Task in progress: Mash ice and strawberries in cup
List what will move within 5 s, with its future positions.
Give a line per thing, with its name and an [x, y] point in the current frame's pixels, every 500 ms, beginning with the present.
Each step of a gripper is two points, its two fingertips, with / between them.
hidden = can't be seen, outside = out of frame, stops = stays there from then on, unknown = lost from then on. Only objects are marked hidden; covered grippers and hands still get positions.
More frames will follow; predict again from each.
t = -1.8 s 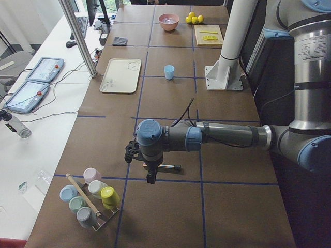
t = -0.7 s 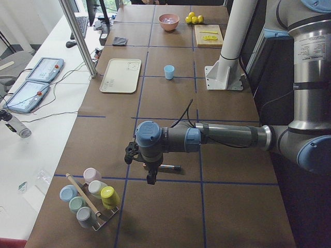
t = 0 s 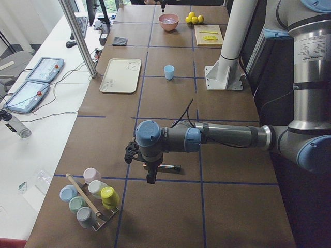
clear ice cube: [165, 22] [165, 22] [165, 22] [165, 22] [165, 22] [163, 20] [160, 18] [157, 15] [156, 22] [155, 32] [159, 46]
robot's right gripper: [164, 15]/[163, 11] [164, 18]/[164, 14] [165, 21]/[165, 17] [166, 23]/[166, 19] [166, 24]/[166, 20] [166, 23]/[166, 22] [164, 18]/[163, 17] [159, 16]/[159, 15] [156, 27]/[155, 26] [157, 39]/[156, 38] [161, 50]/[160, 48]

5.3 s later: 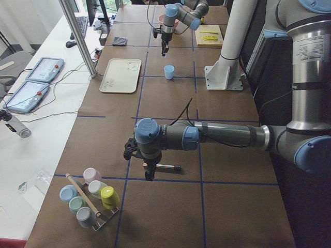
clear ice cube: [164, 56] [166, 60] [167, 64] [169, 68] hidden hidden hidden hidden hidden hidden hidden
robot's right gripper: [164, 56]/[163, 55] [166, 66]/[165, 64] [168, 67]/[167, 65] [170, 69]/[169, 65] [170, 69]/[169, 62] [165, 57]/[164, 50] [164, 39]/[161, 33] [166, 23]/[161, 18] [169, 17]/[163, 13] [170, 18]/[165, 15] [171, 21]/[166, 19]

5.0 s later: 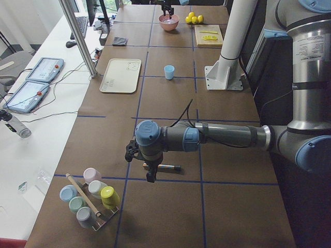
clear ice cube: [169, 22] [169, 22] [169, 22] [169, 22] [168, 22] [165, 30] [162, 37] [162, 47] [163, 59] hidden hidden
robot's right gripper: [171, 21]/[166, 19] [172, 24]/[167, 21] [172, 25]/[168, 23] [172, 25]/[169, 24] [169, 22]/[168, 21] [164, 19]/[163, 19] [161, 33]/[160, 32] [163, 49]/[163, 48] [165, 62]/[165, 61] [169, 69]/[169, 67] [170, 71]/[170, 67]

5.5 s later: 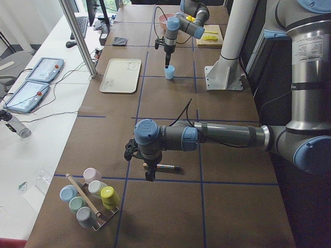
robot's right gripper: [168, 70]/[169, 63] [163, 56]/[163, 50] [159, 34]/[158, 29] [162, 22]/[159, 18] [166, 19]/[162, 15] [169, 21]/[166, 17] [172, 21]/[169, 17] [172, 22]/[169, 18] [173, 23]/[170, 19] [173, 24]/[171, 21] [172, 23]/[171, 22]

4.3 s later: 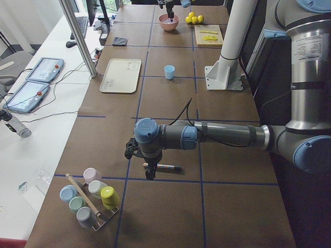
clear ice cube: [172, 22] [168, 19] [165, 16] [163, 22] [163, 35] [163, 49] [165, 60] [167, 69] [168, 70] hidden hidden
robot's right gripper: [173, 24]/[170, 20] [172, 24]/[171, 22] [169, 20]/[169, 19] [162, 19]/[162, 18] [161, 33]/[160, 32] [162, 49]/[162, 48] [166, 62]/[166, 61] [168, 70]/[168, 68] [169, 71]/[169, 68] [169, 71]/[170, 65] [162, 62]/[163, 56]

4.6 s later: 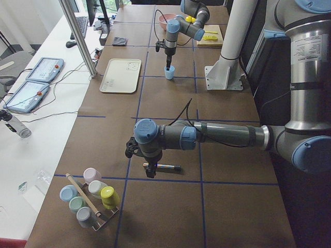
robot's left gripper: [154, 174]/[159, 156] [153, 173]/[159, 155] [153, 173]/[159, 155] [150, 169]/[156, 152] [145, 167]/[153, 151] [140, 163]/[149, 147] [136, 156]/[146, 141] [143, 144]/[150, 130] [155, 142]/[160, 129] [164, 143]/[167, 131] [168, 143]/[170, 131]
robot's right gripper: [168, 71]/[169, 64] [161, 60]/[162, 54] [157, 40]/[156, 34] [160, 19]/[157, 15] [167, 9]/[164, 5] [174, 5]/[173, 1] stops

